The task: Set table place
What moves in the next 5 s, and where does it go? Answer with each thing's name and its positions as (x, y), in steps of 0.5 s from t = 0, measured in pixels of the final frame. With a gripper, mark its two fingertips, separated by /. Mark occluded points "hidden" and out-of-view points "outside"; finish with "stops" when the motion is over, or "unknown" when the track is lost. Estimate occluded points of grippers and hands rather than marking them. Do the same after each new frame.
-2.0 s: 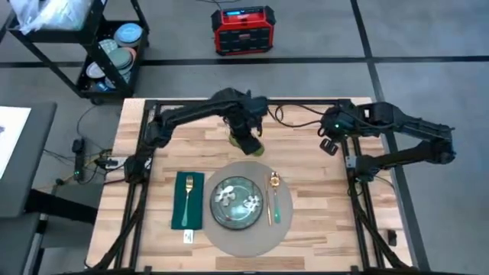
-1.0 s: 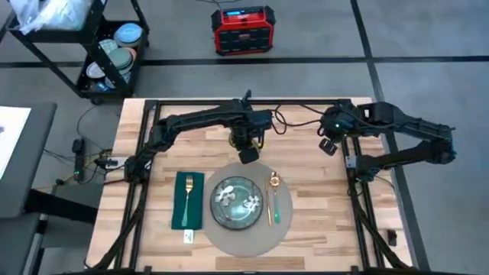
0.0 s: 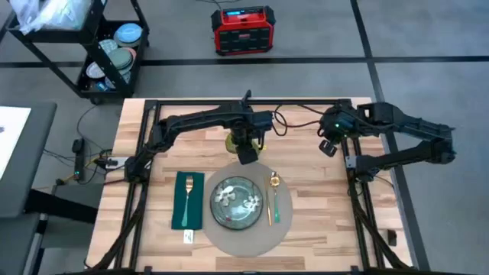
green textured drinking glass: (244, 144) (243, 144) (239, 154) (235, 156) (235, 154) (235, 153) (238, 150) (240, 146) (230, 144) (220, 142) (222, 142)
left gripper: (237, 150)/(248, 141) (237, 146)/(247, 138) (239, 144)/(248, 137) (212, 124)/(219, 118) (217, 144)/(218, 142) (215, 153)/(215, 150) (224, 151)/(225, 146) (230, 149)/(233, 144) (225, 149)/(229, 145) stops
right gripper: (323, 138)/(325, 135) (322, 137)/(324, 134) (322, 137)/(324, 134) (297, 147)/(299, 144) (305, 142)/(306, 139) (307, 141)/(309, 137) stops

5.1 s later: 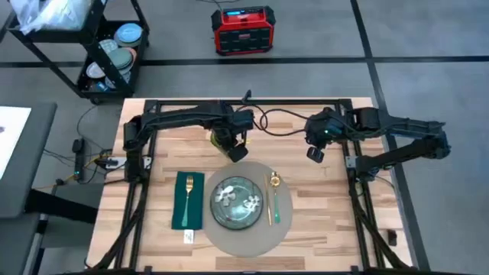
green textured drinking glass: (222, 142) (218, 147) (222, 147) (222, 143) (223, 142) (225, 142) (231, 142) (237, 143) (246, 143) (261, 146) (268, 148)
left gripper: (222, 150)/(228, 146) (218, 155)/(223, 151) (221, 154)/(227, 150) (221, 151)/(228, 147) (218, 143)/(229, 138) (213, 126)/(222, 120) (221, 131)/(227, 126) (229, 137)/(232, 133) (239, 141)/(239, 137) (259, 137)/(259, 134) (270, 127)/(270, 124)

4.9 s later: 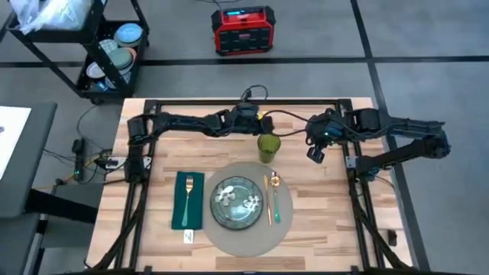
left gripper: (274, 128)/(274, 125) (255, 124)/(257, 120) (233, 134)/(234, 131) (210, 145)/(210, 143) (198, 158)/(198, 157) stops
right gripper: (309, 144)/(311, 141) (309, 143)/(311, 140) (309, 147)/(310, 145) (309, 152)/(309, 150) (306, 161)/(306, 159) stops

